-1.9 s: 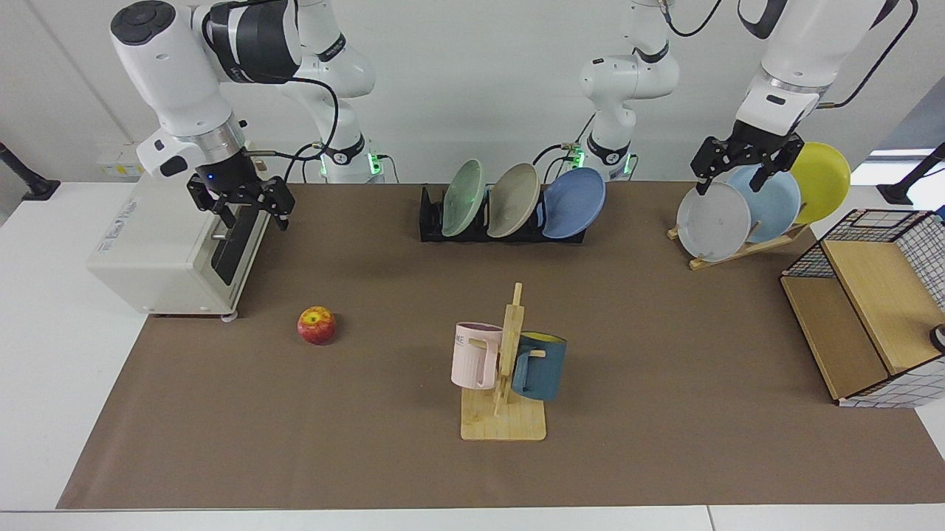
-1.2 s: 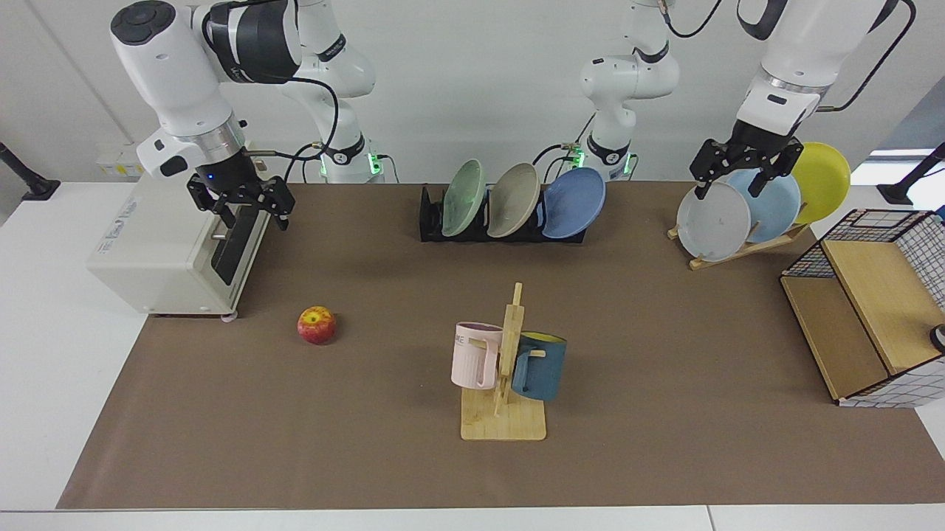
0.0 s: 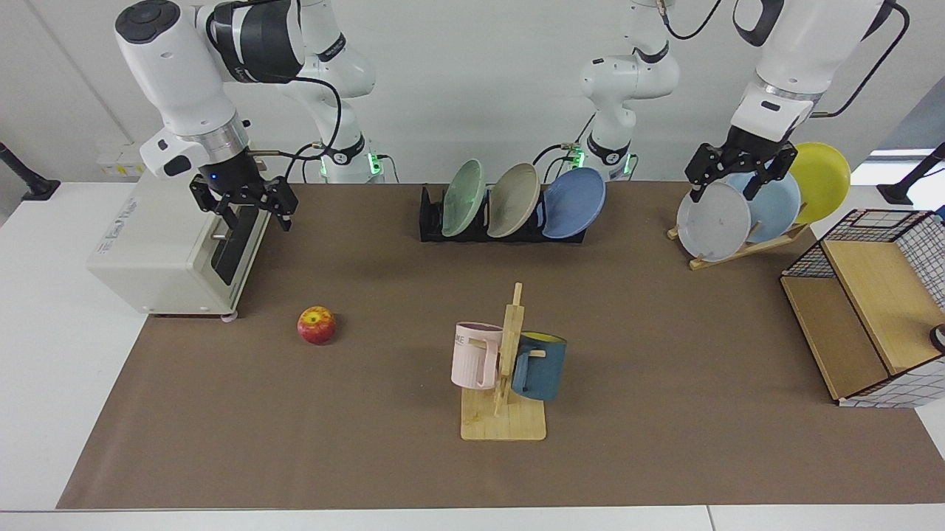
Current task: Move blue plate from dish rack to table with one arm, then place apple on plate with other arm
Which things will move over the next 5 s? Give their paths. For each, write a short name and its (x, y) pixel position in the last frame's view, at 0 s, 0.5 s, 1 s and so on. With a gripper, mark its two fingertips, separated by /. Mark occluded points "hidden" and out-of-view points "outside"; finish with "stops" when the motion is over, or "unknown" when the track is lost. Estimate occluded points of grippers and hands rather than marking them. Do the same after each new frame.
blue plate: (573, 204) (573, 204) (573, 204) (573, 204) (573, 204) (573, 204) (572, 204) (572, 204) (589, 201) (623, 230) (604, 266)
red apple: (316, 324) (316, 324) (316, 324) (316, 324) (316, 324) (316, 324) (316, 324) (312, 327) (306, 324) (288, 296) (272, 245)
robot's left gripper: (696, 201)/(746, 199) (661, 200)/(709, 192) (598, 179)/(641, 164) (592, 194)/(630, 179) (588, 204)/(626, 191) (594, 206)/(623, 198) (600, 206)/(610, 204) (598, 191)/(601, 190) (616, 164)/(619, 163) (667, 210)/(670, 209) (644, 250)/(647, 249)
robot's right gripper: (237, 227)/(287, 229) (227, 242)/(279, 244) (228, 263)/(281, 265) (230, 268)/(283, 270) (256, 299)/(307, 299) (278, 319)/(324, 320) (295, 330)/(336, 330) (301, 333)/(331, 333) (296, 339)/(328, 339) (276, 304)/(311, 304) (261, 253)/(299, 254)

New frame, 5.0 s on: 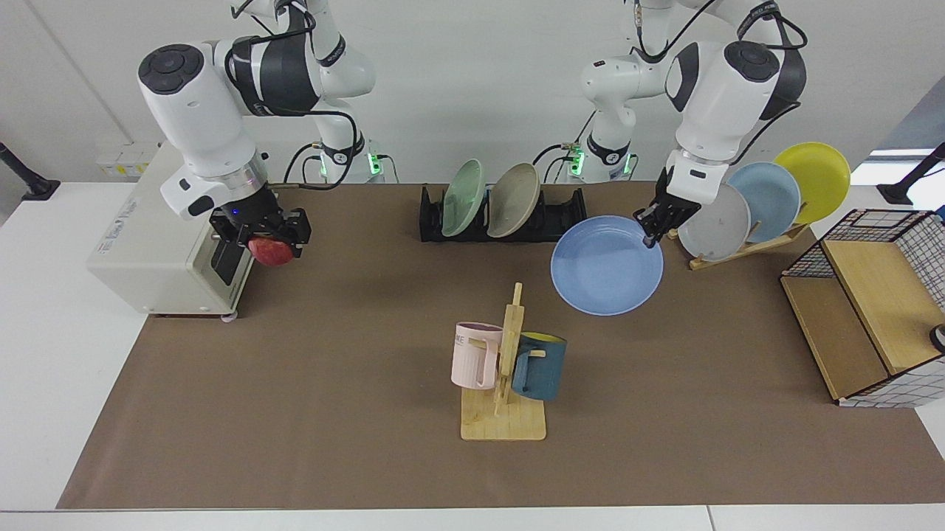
blue plate: (607, 265) (528, 293) (509, 287) (499, 286) stops
red apple: (272, 245) (278, 240) (279, 242) (280, 243) (281, 243) (281, 243) (290, 244) (367, 235) (472, 242) (490, 276) (492, 279)
robot's left gripper: (646, 248)/(648, 248) (569, 287)/(572, 286) (546, 282)/(549, 282) (535, 280)/(538, 280) (527, 280)/(549, 279) (575, 265)/(615, 260) (658, 220)/(704, 216) (695, 182)/(743, 179) (695, 183)/(743, 180) (705, 179)/(753, 175) (705, 178)/(753, 175)
robot's right gripper: (261, 254)/(299, 254) (267, 249)/(303, 249) (268, 251)/(305, 252) (269, 252)/(305, 252) (269, 252)/(305, 253) (270, 252)/(306, 253) (271, 252)/(307, 253) (353, 244)/(388, 248) (463, 245)/(495, 252) (479, 284)/(507, 291) (481, 283)/(508, 290)

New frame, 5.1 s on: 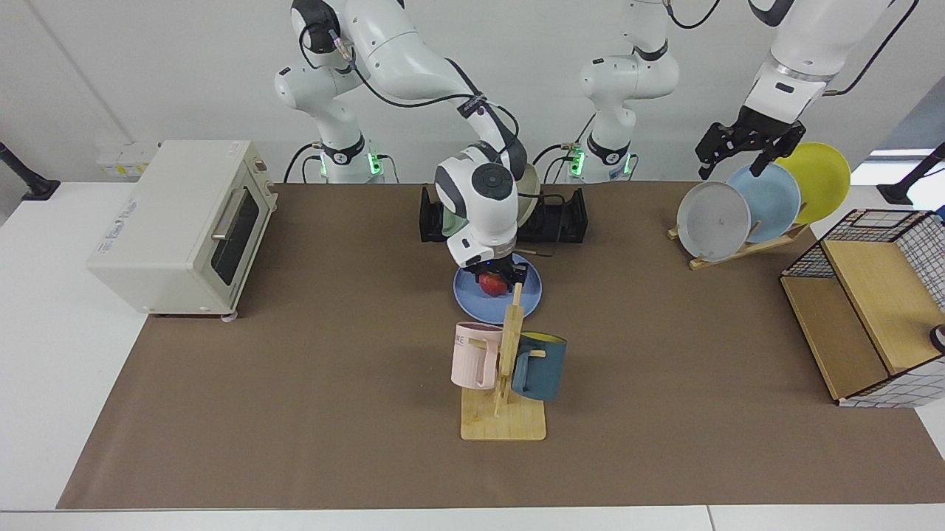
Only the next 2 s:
robot's right gripper: (480, 281)/(509, 290) (447, 279)/(488, 285) (303, 274)/(352, 272) (230, 235)/(282, 230) (241, 225)/(293, 220)

